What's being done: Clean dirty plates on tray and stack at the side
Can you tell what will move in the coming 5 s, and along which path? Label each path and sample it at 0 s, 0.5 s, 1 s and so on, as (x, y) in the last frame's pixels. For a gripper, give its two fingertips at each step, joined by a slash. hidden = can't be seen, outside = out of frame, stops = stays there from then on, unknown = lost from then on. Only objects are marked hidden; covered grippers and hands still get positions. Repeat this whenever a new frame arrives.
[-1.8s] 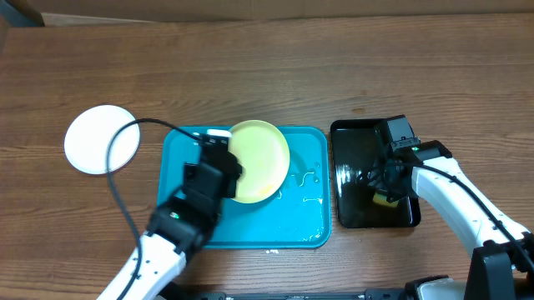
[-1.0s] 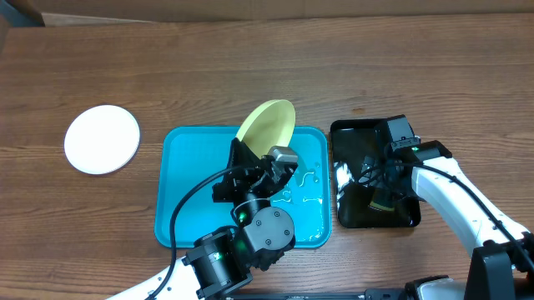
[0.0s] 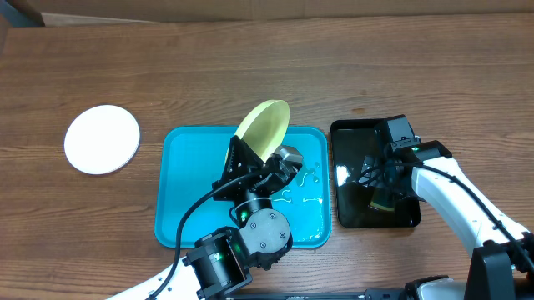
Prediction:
yellow plate: (258, 137) (274, 148) (191, 139) (109, 131) (106, 134) (102, 138) stops
green and yellow sponge: (385, 196) (385, 196) (385, 196) (385, 196) (385, 196) (385, 196) (385, 196) (385, 196) (381, 197) (374, 196) (365, 192)
robot's left gripper: (236, 137)/(236, 137) (243, 147)/(243, 147) (165, 128)/(165, 127) (82, 156)/(82, 156) (78, 150)/(78, 150) (71, 160)/(81, 142) (140, 144)/(152, 120) (211, 180)/(237, 165) (225, 179)/(258, 178) (211, 158)/(249, 159) (211, 159)/(249, 160)
robot's right gripper: (371, 177)/(411, 187) (371, 177)/(411, 187) (371, 177)/(411, 187) (371, 177)/(411, 187) (371, 177)/(411, 187) (371, 177)/(411, 187) (371, 177)/(411, 187) (371, 177)/(411, 187) (361, 194)/(397, 204) (377, 197)/(380, 197) (345, 188)/(383, 196)

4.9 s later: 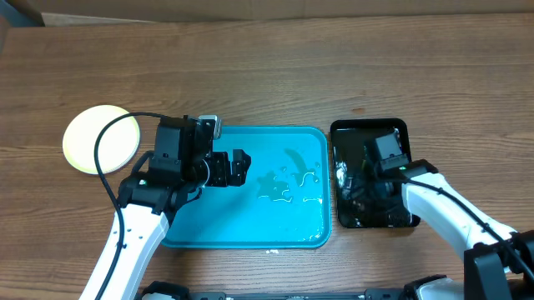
green and yellow sponge: (365, 193) (365, 190) (365, 189) (363, 189) (366, 192) (368, 186) stops
robot's right gripper: (347, 189)/(377, 196) (347, 165)/(384, 175) (361, 165)/(379, 171) (357, 164)/(384, 174) (357, 167)/(390, 175) (360, 121)/(403, 130) (359, 122)/(403, 130) (394, 117)/(443, 128) (494, 163)/outside (429, 154)/(473, 150) (395, 164)/(435, 165)

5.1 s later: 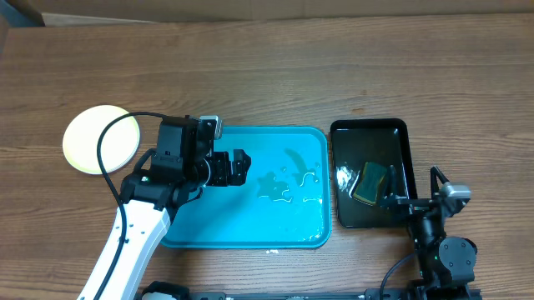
robot's left gripper: (211, 160)/(249, 160) (211, 160)/(249, 160) (211, 160)/(249, 160) (211, 160)/(249, 160) (211, 160)/(249, 160) (174, 148)/(219, 148) (130, 168)/(177, 163) (134, 166)/(176, 164) (154, 175)/(195, 175) stops

